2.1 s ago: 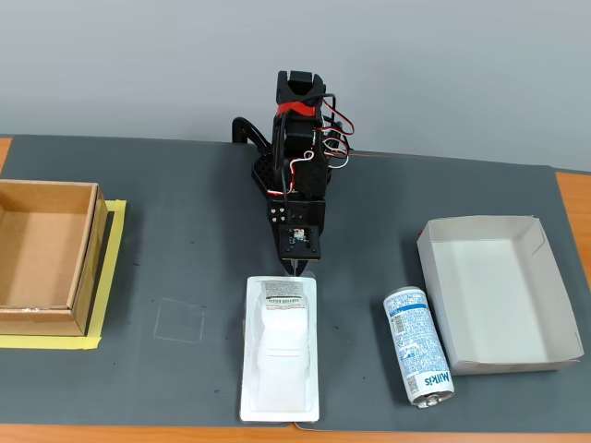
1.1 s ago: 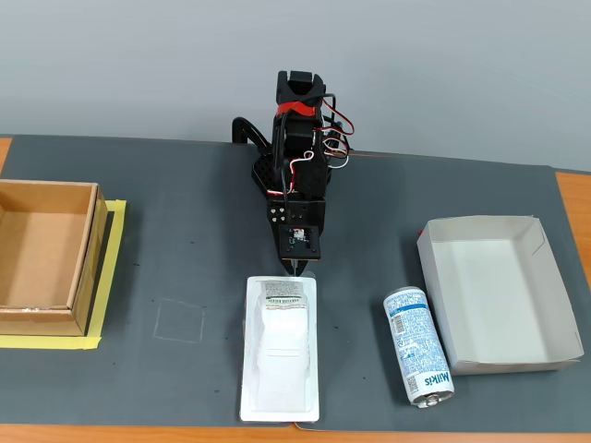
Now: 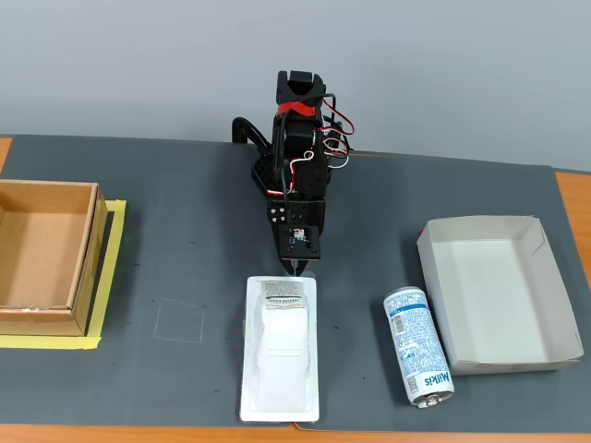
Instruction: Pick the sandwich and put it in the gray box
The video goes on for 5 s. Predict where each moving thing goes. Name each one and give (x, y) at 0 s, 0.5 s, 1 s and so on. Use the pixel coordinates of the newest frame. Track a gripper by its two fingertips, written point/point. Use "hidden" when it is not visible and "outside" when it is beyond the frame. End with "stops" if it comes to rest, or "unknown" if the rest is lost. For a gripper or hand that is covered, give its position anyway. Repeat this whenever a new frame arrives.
gripper: (294, 276)/(294, 276) (294, 276)/(294, 276) (306, 268)/(306, 268) (311, 267)/(311, 267) (309, 281)/(309, 281) (281, 290)/(281, 290) (279, 294)/(256, 291) (300, 295)/(255, 295) (306, 302)/(264, 306) (305, 313)/(262, 318) (303, 317)/(262, 323)

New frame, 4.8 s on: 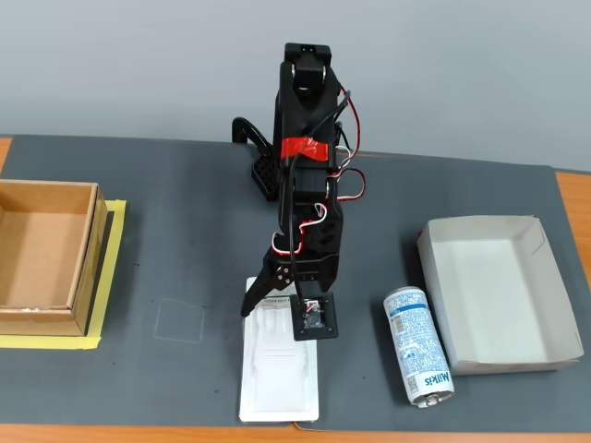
white packaged sandwich: (280, 349) (281, 352) (282, 355) (283, 358) (340, 335) (416, 301) (488, 262) (515, 270) (533, 277) (536, 284) (518, 312)
gripper: (304, 317)/(262, 322) (301, 325)/(261, 331) (297, 330)/(285, 332) (297, 329)/(285, 330) (323, 305)/(311, 307) (408, 268)/(399, 273) (471, 236)/(466, 242) (506, 242)/(503, 248) (534, 252)/(533, 259) (541, 259)/(539, 267) (541, 260)/(537, 280)

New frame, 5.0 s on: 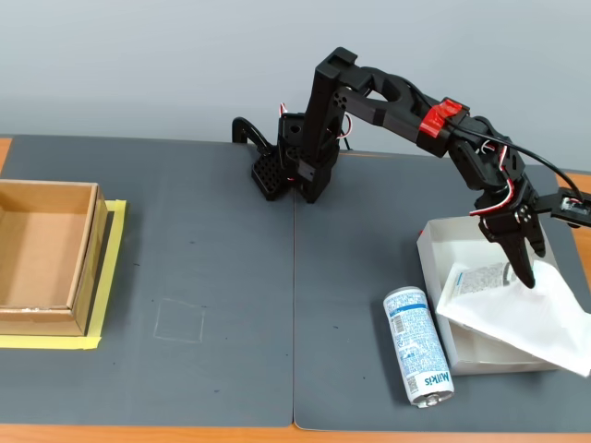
gripper: (541, 260)/(537, 280) (541, 260)/(537, 280) (541, 260)/(537, 280) (542, 259)/(538, 279) (534, 251)/(526, 271) (443, 271)/(433, 278) (345, 276)/(345, 276) (305, 278)/(305, 278) (294, 285)/(294, 285) stops

